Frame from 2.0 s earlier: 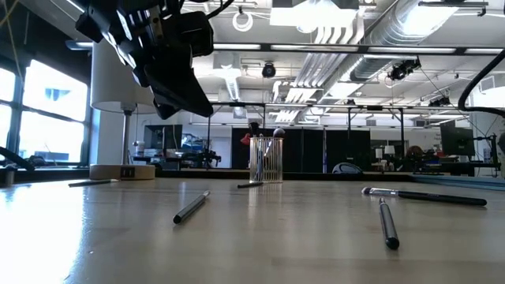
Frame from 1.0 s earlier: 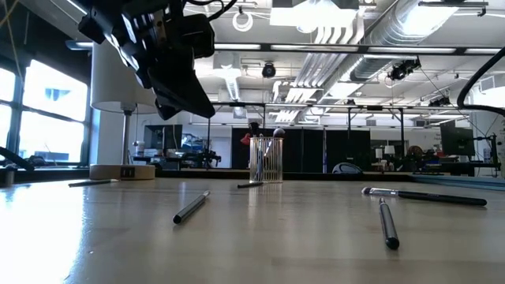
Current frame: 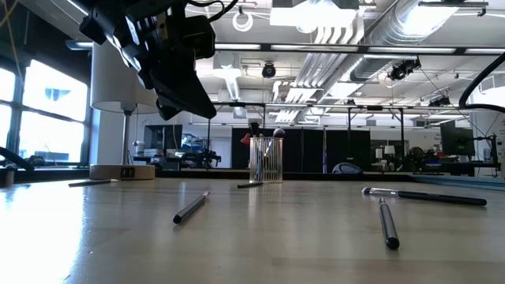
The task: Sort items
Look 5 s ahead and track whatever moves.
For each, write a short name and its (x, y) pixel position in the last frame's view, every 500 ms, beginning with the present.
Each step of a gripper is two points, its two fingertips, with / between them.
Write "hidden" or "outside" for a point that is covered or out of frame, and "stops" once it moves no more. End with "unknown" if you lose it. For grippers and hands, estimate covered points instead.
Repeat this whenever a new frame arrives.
slim black makeup brush: hidden hidden hidden hidden (455, 140) (327, 108) (276, 99) (267, 120) (265, 140) (264, 150) (264, 155)
robot's left gripper: (213, 116)/(213, 116) (214, 117)/(214, 117) (216, 116)/(216, 116) (215, 116)/(215, 116) (221, 110)/(221, 110) (231, 114)/(231, 114) (240, 110)/(240, 110) (241, 110)/(241, 110) (241, 110)/(241, 110) (237, 110)/(242, 100) (222, 129)/(234, 113)
robot's right gripper: outside outside outside outside (413, 118)/(413, 118) (312, 93)/(312, 93) (276, 60)/(276, 60) (265, 114)/(265, 114) (277, 95)/(280, 97) (312, 89)/(314, 94) (370, 125)/(376, 132)

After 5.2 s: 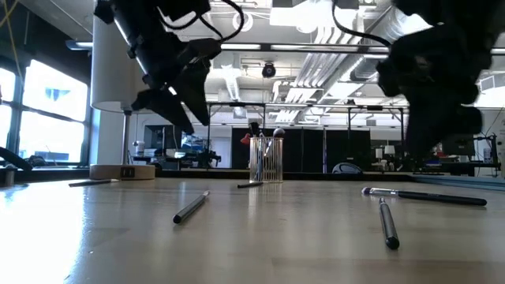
slim black makeup brush: (94, 182) (94, 182) (94, 182) (94, 182) (94, 182) (94, 182) (93, 182) (94, 181) (92, 178) (189, 152) (245, 99)
robot's left gripper: (194, 133)/(208, 125) (134, 152)/(154, 153) (110, 169)/(129, 173) (107, 173)/(127, 177) (112, 179)/(131, 182) (116, 176)/(135, 179) (121, 177)/(129, 178) (124, 180)/(125, 180) (135, 182)/(135, 182) (218, 137)/(218, 137) (254, 70)/(254, 70)
robot's right gripper: (406, 152)/(411, 157) (413, 147)/(414, 152) (408, 145)/(408, 150) (399, 143)/(401, 148) (399, 143)/(400, 148) (398, 142)/(400, 147) (398, 142)/(400, 147) (398, 142)/(399, 147) (394, 138)/(395, 143) (421, 141)/(419, 145) (457, 138)/(457, 139)

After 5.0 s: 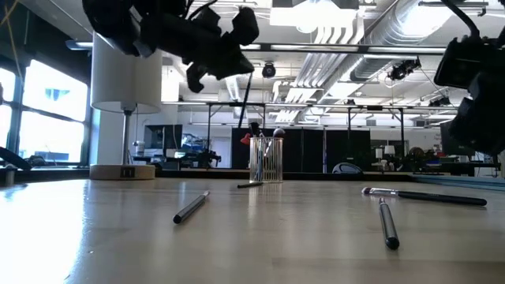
slim black makeup brush: (245, 99) (271, 80) (272, 109) (271, 137) (267, 150) stops
robot's left gripper: (254, 70)/(254, 70) (277, 53)/(277, 53) (280, 82)/(280, 82) (282, 105)/(283, 105) (280, 113)/(287, 110) (308, 48)/(318, 46) (298, 51)/(300, 50) (231, 141)/(231, 141) (151, 132)/(151, 132) (134, 116)/(134, 116) (129, 116)/(129, 116)
robot's right gripper: (457, 138)/(457, 139) (410, 134)/(410, 134) (391, 137)/(391, 138) (389, 139)/(389, 139) (391, 139)/(391, 139) (396, 130)/(396, 131) (402, 129)/(402, 130) (372, 85)/(372, 85) (335, 83)/(335, 83) (369, 149)/(375, 150) (360, 182)/(368, 181)

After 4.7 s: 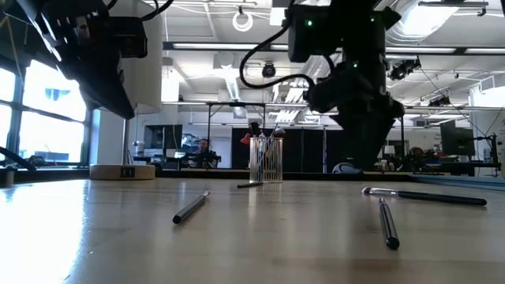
black makeup brush with silver ferrule: (425, 196) (426, 192) (427, 187) (411, 169) (311, 98) (267, 101) (267, 136) (266, 156) stops
robot's left gripper: (131, 116)/(131, 116) (127, 117)/(127, 117) (126, 117)/(126, 117) (129, 117)/(129, 117) (143, 115)/(143, 115) (161, 105)/(161, 105) (161, 105)/(161, 105) (161, 105)/(161, 105) (166, 102)/(167, 101) (167, 93)/(174, 84) (118, 93)/(139, 85)
robot's right gripper: (363, 167)/(370, 166) (363, 191)/(372, 190) (367, 200)/(367, 199) (355, 163)/(355, 163) (284, 100)/(284, 100) (263, 67)/(263, 67) (262, 112)/(262, 112) (267, 120)/(269, 121) (284, 64)/(286, 70) (341, 99)/(342, 100) (403, 144)/(403, 144)

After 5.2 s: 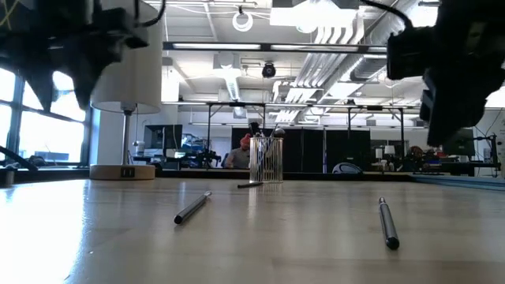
black makeup brush with silver ferrule: hidden hidden hidden hidden hidden (292, 76) (283, 104) (273, 133) (267, 151) stops
robot's left gripper: (54, 112)/(84, 109) outside/(0, 171) outside outside (217, 134)/(217, 133) (297, 56)/(297, 56) (277, 75)/(277, 75) (277, 117)/(279, 117) (275, 115)/(283, 114) (298, 72)/(308, 66) (287, 106)/(288, 105)
robot's right gripper: (431, 144)/(431, 145) (444, 137)/(443, 138) (439, 134)/(438, 135) (435, 129)/(435, 129) (438, 128)/(438, 128) (383, 130)/(383, 130) (356, 135)/(356, 135) (347, 133)/(347, 133) (349, 134)/(349, 134) (370, 140)/(370, 141) (423, 147)/(422, 147)

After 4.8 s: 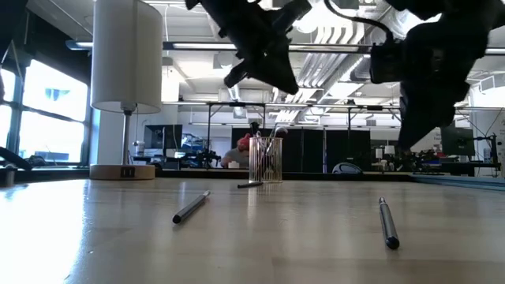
slim black makeup brush: (388, 224) (388, 224) (388, 224) (388, 224) (388, 224) (421, 226) (411, 191) (367, 149) (317, 134) (267, 120) (267, 145)
robot's left gripper: (296, 92)/(298, 90) (236, 149)/(236, 149) (158, 144)/(158, 144) (138, 123)/(138, 123) (128, 130)/(128, 130) (127, 130)/(127, 130) (132, 126)/(132, 126) (157, 132)/(157, 132) (200, 107)/(200, 107) (205, 101)/(205, 101) (205, 101)/(205, 101)
robot's right gripper: (401, 148)/(401, 148) (441, 141)/(441, 141) (379, 118)/(379, 118) (381, 170)/(392, 170) (372, 197)/(392, 196) (371, 204)/(372, 204) (347, 150)/(347, 150) (348, 137)/(348, 137) (303, 68)/(303, 68) (262, 86)/(262, 86) (261, 116)/(261, 116)

